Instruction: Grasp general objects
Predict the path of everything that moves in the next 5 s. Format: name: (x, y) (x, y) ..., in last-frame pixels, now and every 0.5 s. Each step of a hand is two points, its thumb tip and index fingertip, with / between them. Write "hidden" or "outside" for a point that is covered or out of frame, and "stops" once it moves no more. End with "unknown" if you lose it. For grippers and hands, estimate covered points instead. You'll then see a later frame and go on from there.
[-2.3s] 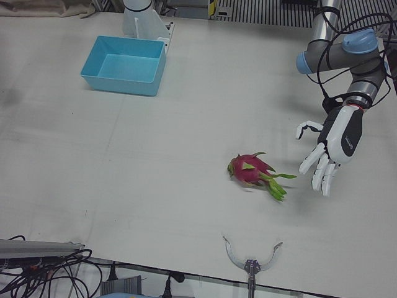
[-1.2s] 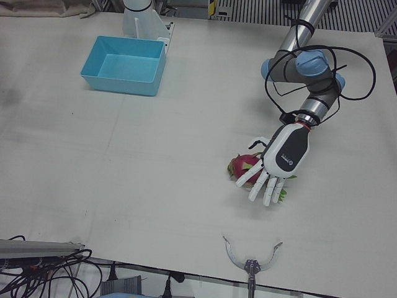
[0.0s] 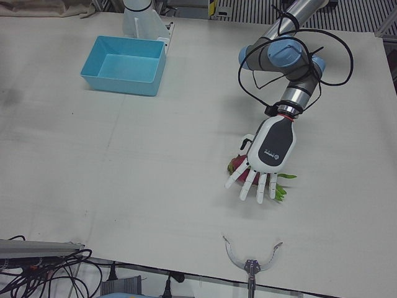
five-fingered robot hand: (241, 150)/(227, 187) (237, 145)/(225, 187) (234, 140)/(223, 188) (236, 141)/(225, 189) (237, 143)/(228, 191) (239, 145)/(230, 192) (241, 149)/(231, 192) (242, 153)/(232, 193) (243, 156)/(231, 195) stops

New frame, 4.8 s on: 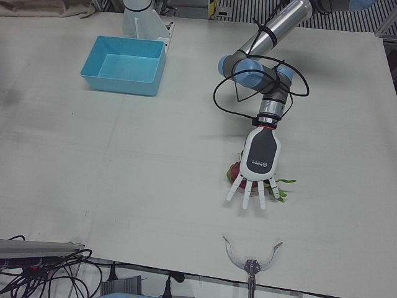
pink dragon fruit: (254, 178) (251, 172) (249, 167) (246, 161) (234, 145) (222, 129) (211, 110) (199, 91) (180, 76) (159, 63) (143, 53)
five-fingered robot hand: (243, 159)/(228, 199) (241, 155)/(231, 194) (239, 151)/(234, 188) (236, 146)/(236, 182) (225, 131)/(222, 167) (215, 116)/(209, 150) (207, 97)/(194, 123) (199, 78)/(179, 97) (182, 63)/(159, 78) (162, 49)/(137, 62) (147, 41)/(121, 51)

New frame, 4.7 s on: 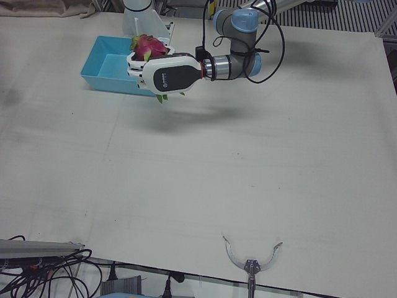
pink dragon fruit: (153, 58) (139, 51) (125, 44) (117, 39) (112, 35) (110, 41) (110, 52) (110, 63) (115, 61) (120, 58) (124, 57)
five-fingered robot hand: (156, 45)/(130, 57) (143, 40)/(116, 49) (131, 35)/(102, 42) (123, 31)/(94, 37) (118, 27)/(88, 33) (111, 27)/(81, 33) (105, 29)/(75, 36) (98, 30)/(68, 38) (115, 50)/(88, 59) (134, 71)/(109, 79) (148, 86)/(125, 94)

